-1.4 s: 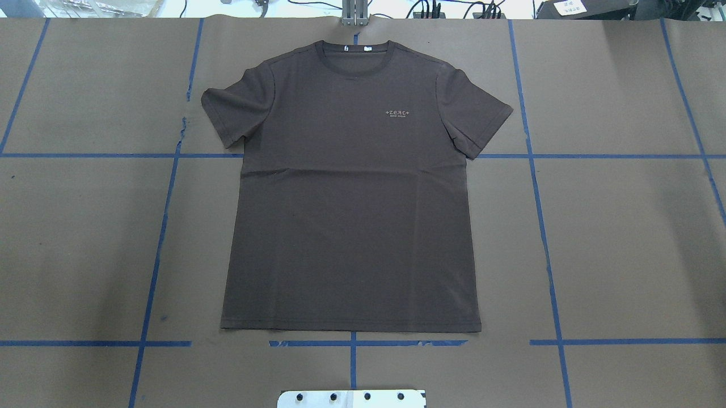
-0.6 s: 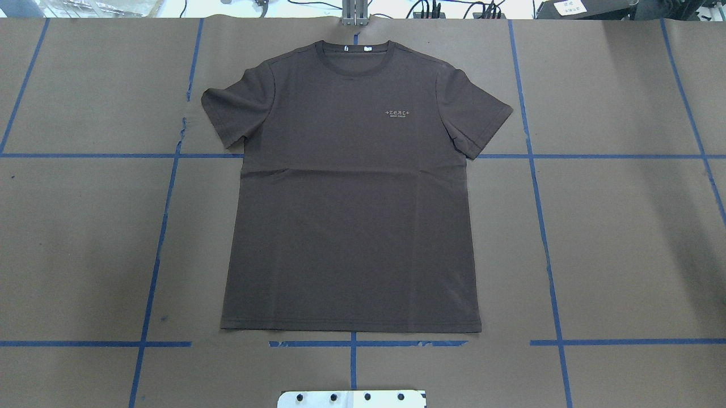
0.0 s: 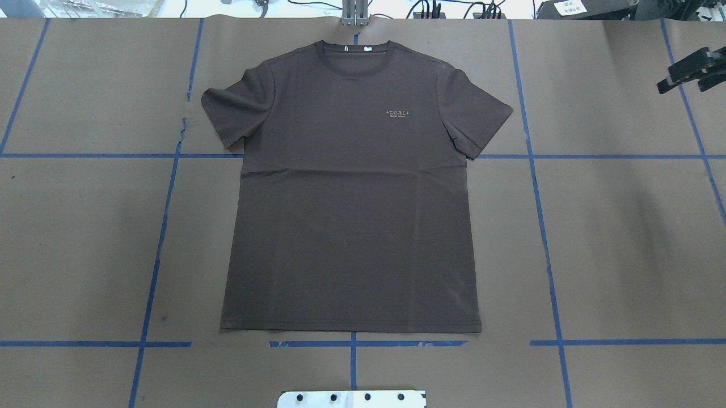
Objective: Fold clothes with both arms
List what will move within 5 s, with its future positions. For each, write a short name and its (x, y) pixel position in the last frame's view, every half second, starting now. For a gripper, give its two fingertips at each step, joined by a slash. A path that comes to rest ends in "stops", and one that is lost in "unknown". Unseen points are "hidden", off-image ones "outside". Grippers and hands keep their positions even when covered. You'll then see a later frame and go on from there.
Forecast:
robot's right gripper: (661, 89)/(698, 87) (583, 73)/(620, 72) (520, 94)/(555, 93) (500, 108)/(535, 106) (489, 108)/(524, 106) (491, 112)/(523, 110) (494, 110)/(506, 109) (480, 93)/(481, 93) (433, 77)/(434, 77) (406, 90)/(406, 89) (394, 90)/(416, 89)

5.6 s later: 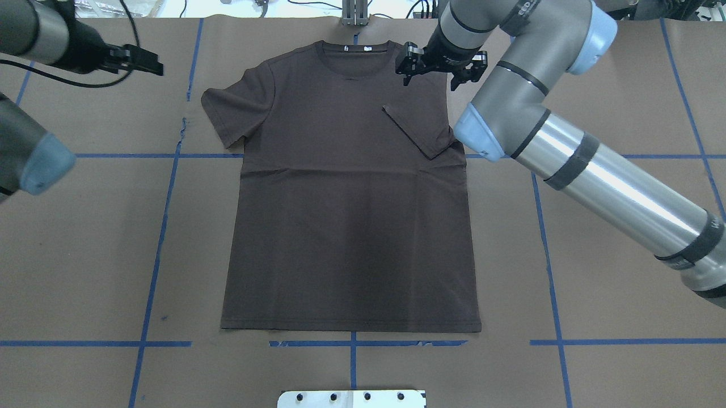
robot's left gripper: (120, 69)/(161, 72) (182, 94)/(220, 90) (195, 100)/(231, 98) (191, 99)/(223, 97) (195, 97)/(226, 96) (197, 96)/(227, 95) (197, 97)/(225, 96) (204, 97)/(220, 97) (217, 92)/(218, 92) (241, 67)/(241, 67) (288, 87)/(289, 87)
robot's right gripper: (408, 83)/(451, 88) (434, 81)/(478, 88) stops

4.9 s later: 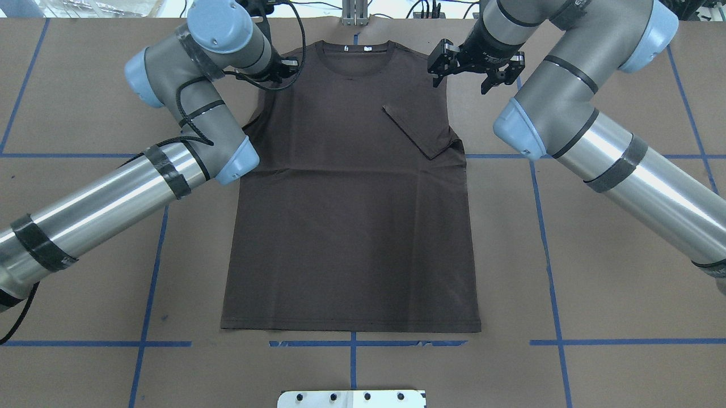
robot's left gripper: (277, 79)/(278, 79) (303, 95)/(304, 95) (304, 94)/(311, 92) (293, 95)/(325, 89) (254, 106)/(295, 104) (197, 127)/(241, 128) (182, 135)/(226, 136) stops
robot's right gripper: (437, 84)/(480, 91) (437, 84)/(481, 90) (437, 84)/(481, 90) (439, 87)/(483, 94) (458, 143)/(501, 150) (453, 234)/(497, 243) (451, 309)/(495, 318) (453, 318)/(495, 326) (453, 320)/(493, 328) (457, 321)/(495, 328) (460, 321)/(494, 328)

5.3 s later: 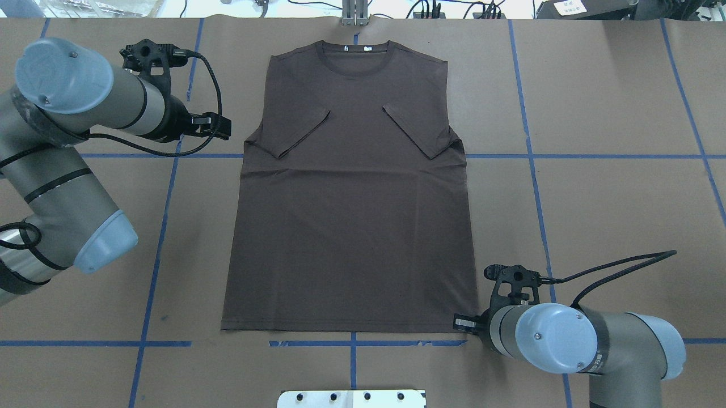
robot's left gripper: (181, 135)/(226, 135) (181, 135)/(225, 135) (179, 147)/(224, 145) (208, 254)/(250, 234) (218, 316)/(258, 295) (212, 342)/(252, 322) (217, 347)/(254, 329) (220, 345)/(253, 328) (219, 340)/(249, 325) (230, 331)/(238, 327) (235, 326)/(236, 326)
robot's right gripper: (466, 324)/(486, 328) (475, 326)/(476, 326) (473, 319)/(474, 319) (470, 310)/(471, 311) (469, 306)/(470, 306) (469, 302)/(470, 302) (469, 299)/(470, 300) (470, 297)/(471, 297) (470, 296)/(471, 296) (471, 295)/(472, 295) (475, 291)/(476, 291)

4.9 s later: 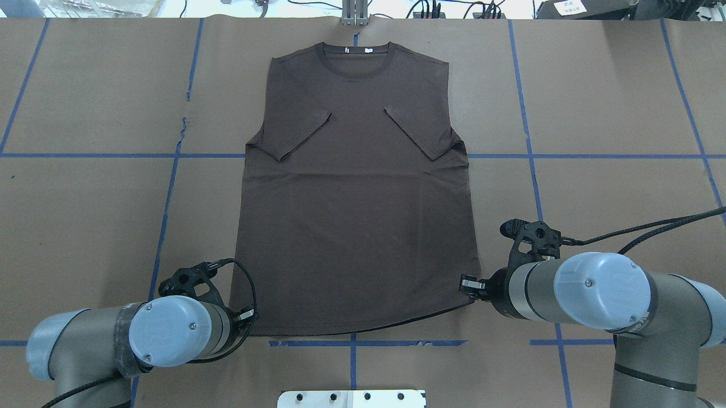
dark brown T-shirt: (355, 194) (356, 193) (367, 205) (370, 249) (369, 233) (371, 190) (365, 178) (365, 171) (365, 160) (361, 149) (360, 147)
robot's left gripper: (235, 329)/(236, 328) (234, 319)/(235, 319) (233, 329)/(234, 329) (222, 378)/(223, 378) (225, 346)/(226, 346) (230, 230)/(231, 230) (228, 165)/(229, 165) (245, 133)/(246, 132) (247, 101)/(247, 101) (244, 79)/(245, 79) (251, 74)/(252, 74)
robot's right gripper: (474, 293)/(475, 293) (481, 290)/(482, 290) (499, 323)/(500, 323) (510, 352)/(511, 352) (507, 298)/(508, 298) (498, 215)/(500, 215) (480, 159)/(481, 159) (477, 126)/(478, 126) (482, 112)/(483, 112) (475, 93)/(476, 93) (470, 86)/(471, 87)

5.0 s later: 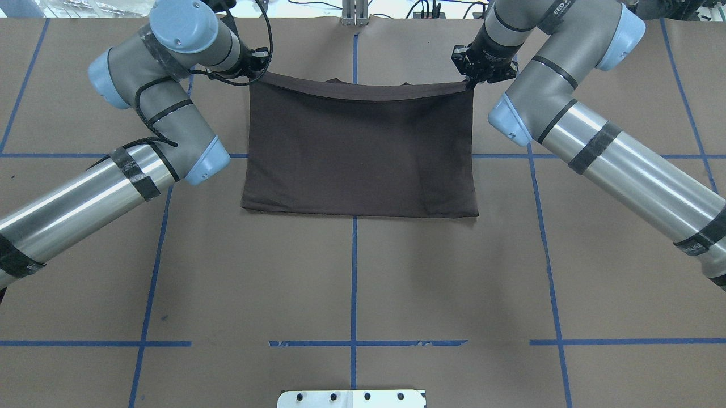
dark brown T-shirt: (360, 147) (360, 150) (361, 152) (361, 152) (361, 152) (363, 154) (372, 162) (400, 189) (453, 265) (457, 280) (456, 280)
robot's left gripper: (251, 74)/(252, 74) (252, 73)/(261, 71) (237, 74)/(276, 63) (234, 72)/(274, 61) (232, 72)/(272, 61) (229, 73)/(270, 62) (229, 74)/(270, 63) (233, 69)/(275, 58) (232, 79)/(275, 67) (254, 116)/(297, 106) (298, 240)/(337, 221)
robot's right gripper: (470, 86)/(471, 87) (468, 85)/(470, 86) (469, 100)/(503, 108) (459, 173)/(500, 182) (449, 202)/(489, 209) (454, 204)/(486, 210) (469, 209)/(470, 209) (505, 266)/(506, 266) (529, 406)/(530, 406) (496, 402)/outside (464, 274)/(511, 293)

